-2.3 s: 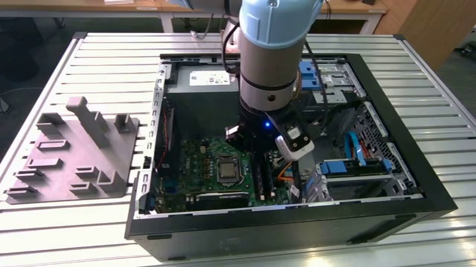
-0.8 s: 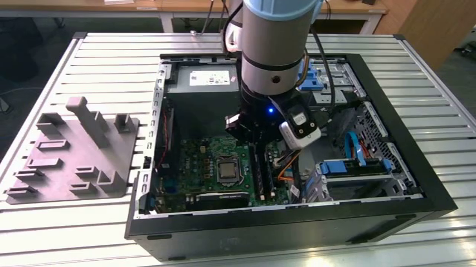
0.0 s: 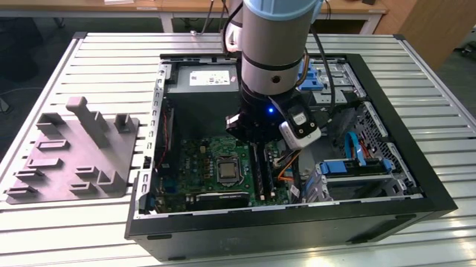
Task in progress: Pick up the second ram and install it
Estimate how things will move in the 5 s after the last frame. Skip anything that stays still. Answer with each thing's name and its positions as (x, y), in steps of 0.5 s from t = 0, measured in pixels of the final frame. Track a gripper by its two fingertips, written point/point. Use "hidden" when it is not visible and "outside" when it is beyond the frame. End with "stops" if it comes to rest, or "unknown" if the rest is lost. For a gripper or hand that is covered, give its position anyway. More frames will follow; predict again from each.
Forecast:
gripper: (261, 153)/(261, 153) (261, 153)/(261, 153) (261, 152)/(261, 152) (261, 152)/(261, 152) (261, 151)/(261, 151) (261, 151)/(261, 151) (261, 149)/(261, 149) (261, 147)/(261, 147) (261, 146)/(260, 146) stops

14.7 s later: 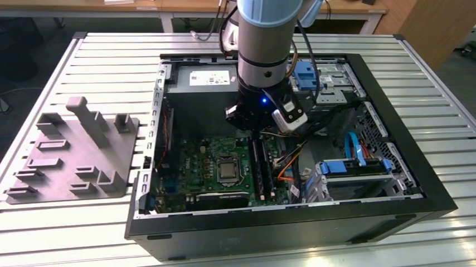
gripper: (256, 139)/(256, 139) (256, 139)/(256, 139) (257, 136)/(257, 136) (257, 133)/(257, 133) (257, 133)/(257, 133) (258, 135)/(258, 135) (259, 140)/(259, 140) (259, 145)/(259, 145) (260, 151)/(260, 151) (261, 156)/(261, 156) (262, 161)/(262, 161)

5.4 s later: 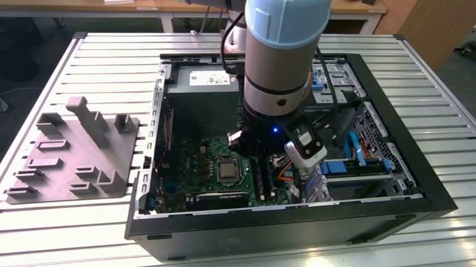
gripper: (262, 164)/(262, 164) (263, 166)/(263, 166) (263, 169)/(263, 169) (263, 173)/(263, 173) stops

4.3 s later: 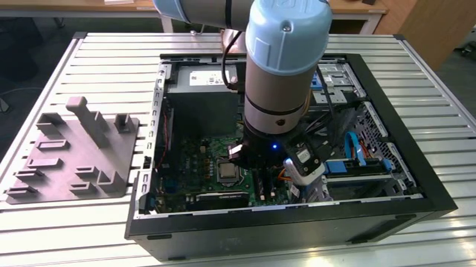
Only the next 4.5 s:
gripper: (263, 176)/(263, 176) (263, 176)/(263, 176) (263, 176)/(263, 176) (263, 176)/(263, 176) (263, 176)/(263, 176) (263, 173)/(263, 173) (264, 170)/(264, 170) (264, 169)/(264, 169) (264, 167)/(264, 167) (263, 162)/(263, 162)

